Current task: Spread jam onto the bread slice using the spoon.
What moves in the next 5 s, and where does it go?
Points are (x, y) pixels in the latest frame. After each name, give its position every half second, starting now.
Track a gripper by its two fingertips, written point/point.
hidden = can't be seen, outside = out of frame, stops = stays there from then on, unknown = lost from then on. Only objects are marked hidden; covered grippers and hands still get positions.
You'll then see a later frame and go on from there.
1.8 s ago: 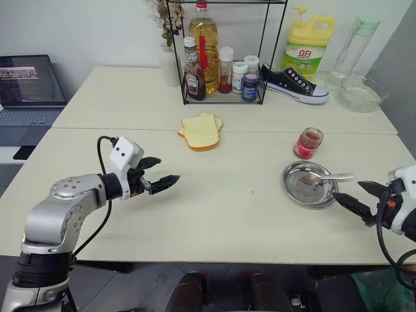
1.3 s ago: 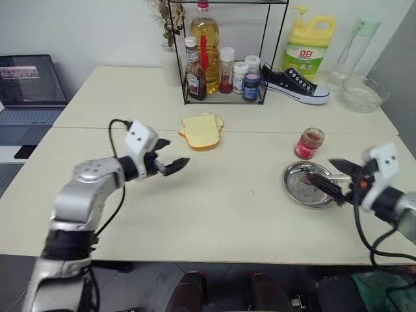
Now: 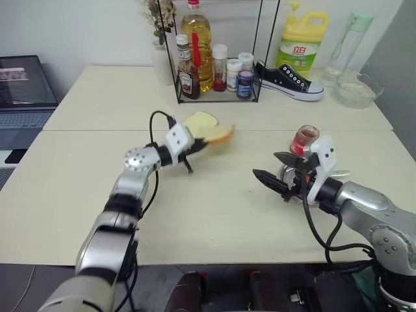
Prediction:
white bread slice: (212, 133) (237, 186) (237, 196) stops
metal spoon: (324, 177) (324, 177) (324, 177) (324, 177) (324, 177) (323, 177) (323, 170) (326, 147) (328, 125) (321, 128) (320, 125)
left gripper: (209, 142)/(204, 138) (220, 197)/(220, 192) (216, 212)/(218, 194) (236, 195)/(232, 167) (257, 184)/(249, 154) (260, 187)/(251, 157) (257, 183)/(248, 153) (260, 168)/(250, 139) (263, 153)/(252, 125) stops
right gripper: (252, 170)/(273, 153) (269, 184)/(291, 171) (283, 191)/(305, 179) (323, 187)/(348, 184) (340, 179)/(351, 173) (333, 174)/(331, 162) (337, 164)/(336, 158) (340, 139)/(340, 132) (344, 113)/(343, 105) (329, 118)/(327, 112) (332, 112)/(330, 105)

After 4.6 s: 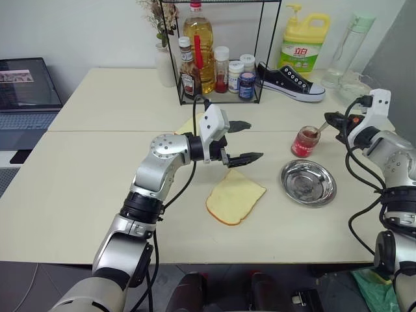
metal spoon: (320, 129) (320, 123) (330, 113) (312, 108) (320, 112) (328, 120) (317, 125) (316, 127) (322, 129) (326, 125) (314, 126)
left gripper: (264, 153)/(252, 125) (263, 153)/(250, 125) (259, 157)/(248, 128) (238, 175)/(230, 146) (243, 170)/(235, 140) (258, 158)/(248, 127) stops
right gripper: (326, 120)/(324, 114) (333, 111)/(331, 103) (352, 104)/(350, 94) (337, 96)/(334, 84) (342, 99)/(340, 88) (344, 107)/(342, 98) (327, 112)/(325, 105) (326, 116)/(325, 109) (339, 122)/(337, 114) (346, 119)/(344, 111) (323, 113)/(321, 105)

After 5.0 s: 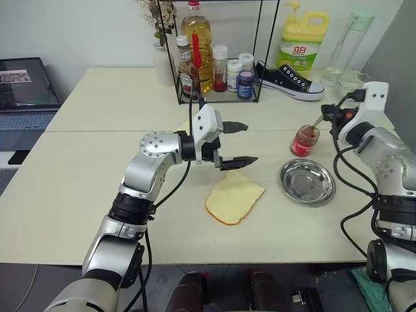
metal spoon: (314, 126) (311, 129) (315, 129) (320, 130) (323, 129) (327, 126) (321, 109) (295, 111) (251, 168) (234, 187) (241, 181)
left gripper: (258, 157)/(248, 127) (258, 157)/(248, 127) (258, 157)/(249, 127) (259, 157)/(249, 127) (259, 157)/(249, 127) (259, 158)/(249, 128) (248, 165)/(240, 133) (228, 181)/(221, 150) (211, 208)/(198, 178) (207, 217)/(191, 188) (208, 213)/(193, 184)
right gripper: (323, 113)/(321, 105) (313, 120)/(311, 114) (324, 122)/(322, 115) (335, 123)/(333, 116) (341, 122)/(340, 115) (348, 119)/(347, 112) (345, 100)/(343, 91) (317, 99)/(314, 88) (259, 153)/(256, 146) (235, 172)/(233, 167) (242, 167)/(239, 162)

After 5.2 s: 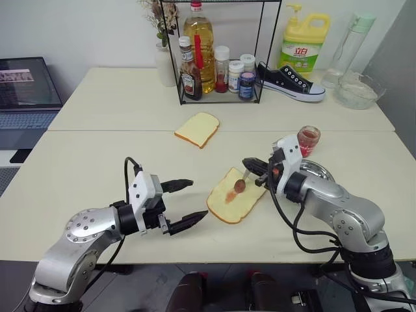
metal spoon: (244, 179) (254, 169) (244, 173) (242, 165) (243, 179) (244, 191) (249, 188) (253, 186) (254, 181) (245, 186) (250, 189)
right gripper: (245, 165)/(242, 160) (255, 156)/(252, 151) (248, 159)/(245, 153) (247, 152)/(244, 144) (252, 166)/(249, 159) (255, 179)/(252, 172) (260, 177)/(256, 170) (264, 174)/(261, 168) (265, 169)/(262, 163) (256, 174)/(253, 167) (260, 176)/(257, 170)

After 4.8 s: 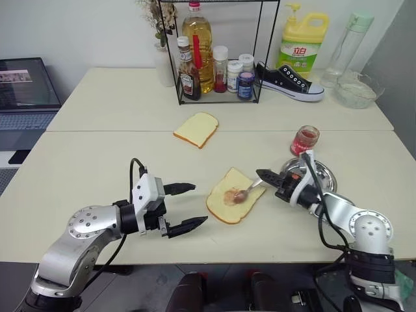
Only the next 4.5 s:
metal spoon: (249, 190) (251, 188) (253, 187) (245, 180) (250, 180) (265, 183) (292, 177) (325, 174) (324, 179) (315, 178)
left gripper: (208, 216)/(196, 187) (209, 216)/(197, 186) (211, 216)/(198, 186) (212, 215)/(200, 184) (212, 216)/(200, 185) (213, 216)/(201, 186) (229, 208)/(220, 178) (268, 195)/(261, 164) (280, 199)/(275, 168) (255, 183)/(247, 156)
right gripper: (259, 176)/(256, 170) (261, 175)/(258, 169) (263, 173)/(259, 168) (256, 167)/(253, 160) (260, 167)/(257, 161) (276, 171)/(273, 165) (305, 168)/(303, 161) (343, 168)/(341, 161) (344, 179)/(346, 170) (375, 154)/(376, 145)

